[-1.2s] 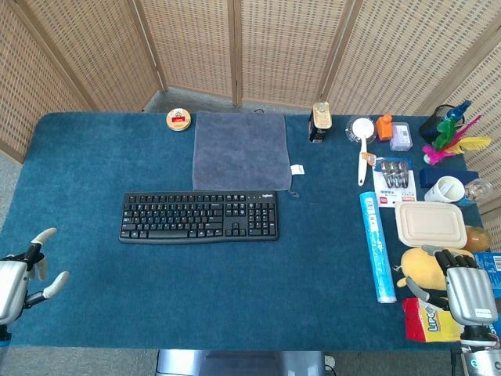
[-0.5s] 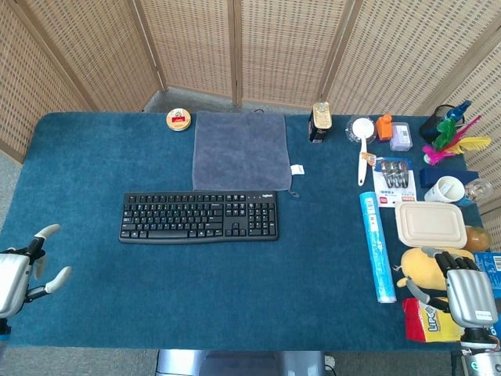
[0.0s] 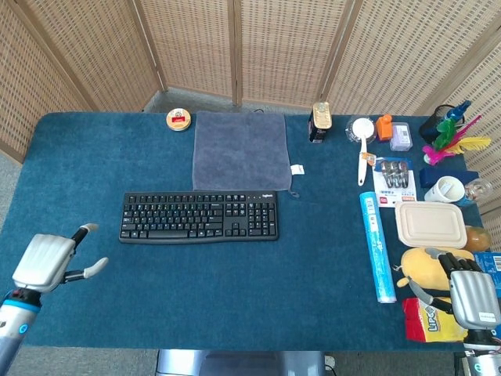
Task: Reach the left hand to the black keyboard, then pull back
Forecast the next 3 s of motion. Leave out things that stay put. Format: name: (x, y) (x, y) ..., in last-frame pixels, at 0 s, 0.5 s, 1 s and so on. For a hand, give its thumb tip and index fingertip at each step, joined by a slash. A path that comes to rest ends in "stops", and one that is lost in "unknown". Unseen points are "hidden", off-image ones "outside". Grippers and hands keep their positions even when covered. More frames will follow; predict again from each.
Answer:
left hand: (106, 260)/(96, 226) (131, 245)/(121, 220) (146, 238)/(137, 219) (154, 236)/(144, 219) (151, 233)/(141, 215) (121, 239)/(111, 213) (88, 251)/(77, 219)
right hand: (410, 281)/(427, 250) (411, 281)/(427, 251) (411, 281)/(429, 252) (412, 281)/(430, 252) (413, 281)/(430, 252) (408, 280)/(424, 249) (401, 277)/(416, 246)

